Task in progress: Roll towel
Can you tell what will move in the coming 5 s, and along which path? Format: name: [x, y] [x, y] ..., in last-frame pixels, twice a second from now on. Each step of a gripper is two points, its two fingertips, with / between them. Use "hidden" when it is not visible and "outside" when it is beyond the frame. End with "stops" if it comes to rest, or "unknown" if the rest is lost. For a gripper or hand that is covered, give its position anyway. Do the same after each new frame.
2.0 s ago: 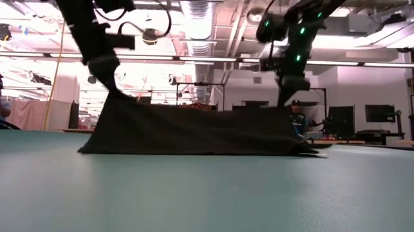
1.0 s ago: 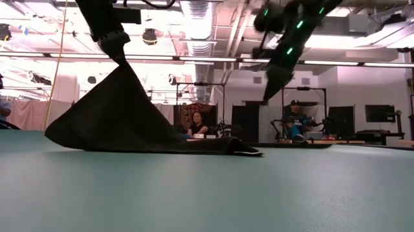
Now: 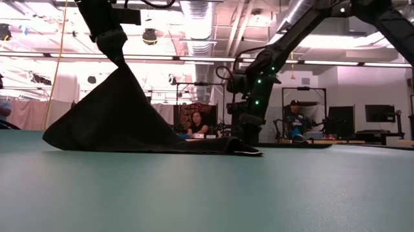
black towel with white tag: [137, 122] [145, 121] [166, 122] [206, 122] [221, 119] [230, 132] [224, 141] [221, 143] stops
robot's left gripper: [127, 69]/[127, 69] [128, 68]/[128, 68] [131, 63]/[131, 63] [132, 82]/[132, 82] [138, 80]/[138, 80] [125, 116]/[125, 116] [105, 138]/[105, 138] [108, 113]/[103, 115] [107, 112]/[104, 117] [115, 128]/[110, 132] [112, 138]/[108, 141]
robot's right gripper: [246, 150]/[248, 147] [255, 150]/[255, 149] [259, 107]/[259, 107] [288, 74]/[288, 74] [309, 76]/[309, 76] [319, 88]/[319, 88] [336, 130]/[336, 130] [341, 138]/[341, 138] stops

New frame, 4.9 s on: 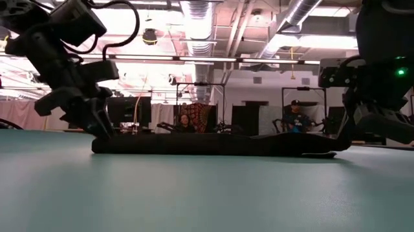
black towel with white tag: [219, 144] [219, 145] [218, 145] [217, 145] [217, 145] [217, 145] [219, 145] [221, 143] [219, 117] [162, 122] [140, 124]
robot's left gripper: [113, 135]/[109, 139] [110, 141]/[110, 141] [119, 132]/[119, 132] [113, 136]/[111, 138] [116, 135]/[111, 139] [114, 138]/[110, 141] [109, 152]/[108, 152] [115, 125]/[115, 125] [118, 78]/[118, 78] [117, 61]/[117, 61] [117, 64]/[117, 64]
robot's right gripper: [341, 140]/[341, 140] [341, 141]/[341, 141] [332, 133]/[332, 133] [332, 133]/[332, 133] [332, 134]/[332, 134] [332, 134]/[332, 134] [331, 134]/[331, 134] [320, 118]/[320, 118] [303, 57]/[303, 57] [294, 51]/[294, 51] [253, 118]/[253, 108]

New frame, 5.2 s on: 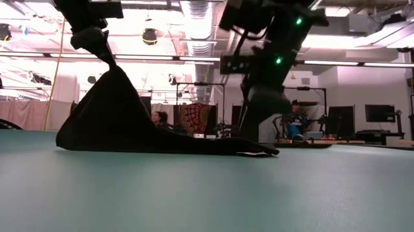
black towel with white tag: [140, 124] [140, 124] [140, 124] [146, 123] [153, 122] [160, 121] [176, 130] [191, 139] [190, 140] stops
robot's left gripper: [117, 64]/[117, 64] [115, 65]/[115, 65] [115, 65]/[115, 65] [115, 65]/[115, 65] [115, 66]/[115, 66] [115, 67]/[115, 67] [111, 76]/[111, 76] [115, 76]/[115, 76] stops
robot's right gripper: [241, 134]/[240, 125] [253, 140]/[250, 132] [271, 160]/[268, 151] [271, 158]/[270, 152] [270, 142]/[270, 142] [270, 89]/[270, 89] [325, 117]/[325, 117] [335, 119]/[330, 119] [341, 122]/[333, 121] [314, 147]/[310, 143] [327, 145]/[321, 141]

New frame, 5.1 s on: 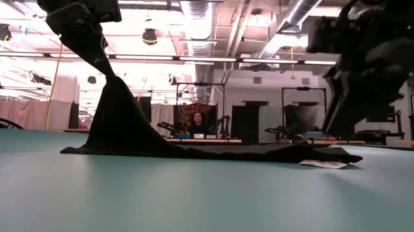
black towel with white tag: [189, 142] [189, 142] [191, 141] [198, 136] [205, 123] [196, 100] [197, 73] [195, 108] [193, 129] [191, 134] [193, 143]
robot's left gripper: [115, 76]/[115, 76] [115, 76]/[115, 76] [116, 76]/[116, 76] [115, 76]/[115, 76] [124, 51]/[124, 51] [110, 19]/[110, 19] outside [95, 54]/[95, 54] [112, 91]/[112, 91] [119, 100]/[119, 100] [125, 118]/[126, 119]
robot's right gripper: [332, 135]/[326, 132] [361, 170]/[351, 162] [355, 156]/[354, 155] [341, 131]/[341, 130] [307, 64]/[307, 64] [302, 27]/[302, 27] outside [310, 58]/[310, 58] [292, 91]/[292, 91] [279, 109]/[280, 108] [264, 123]/[267, 121]

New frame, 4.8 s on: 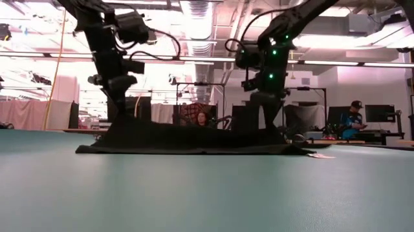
black towel with white tag: [191, 140] [195, 148] [195, 148] [196, 149] [198, 150] [199, 152] [201, 153] [201, 153] [202, 153] [174, 164] [143, 170]
robot's left gripper: [123, 111]/[123, 112] [148, 116]/[149, 116] [163, 111]/[163, 109] [136, 146]/[136, 146] [119, 152]/[119, 152] [153, 111]/[153, 111] [154, 117]/[154, 117] [178, 143]/[178, 143] [210, 151]/[210, 151] [165, 193]/[165, 193] outside
robot's right gripper: [268, 124]/[270, 123] [253, 108]/[255, 108] [247, 118]/[246, 118] [273, 147]/[273, 145] [277, 160]/[277, 159] [230, 92]/[230, 89] [203, 125]/[206, 123] [211, 119]/[212, 118] [249, 37]/[247, 41] outside/[250, 4] outside

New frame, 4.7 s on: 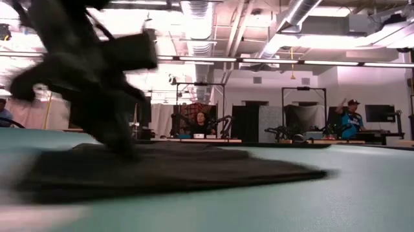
black towel with white tag: [157, 170] [134, 170] [111, 170] [107, 169] stops
robot's left gripper: [137, 157]/[137, 157] outside outside outside outside outside outside outside outside outside outside

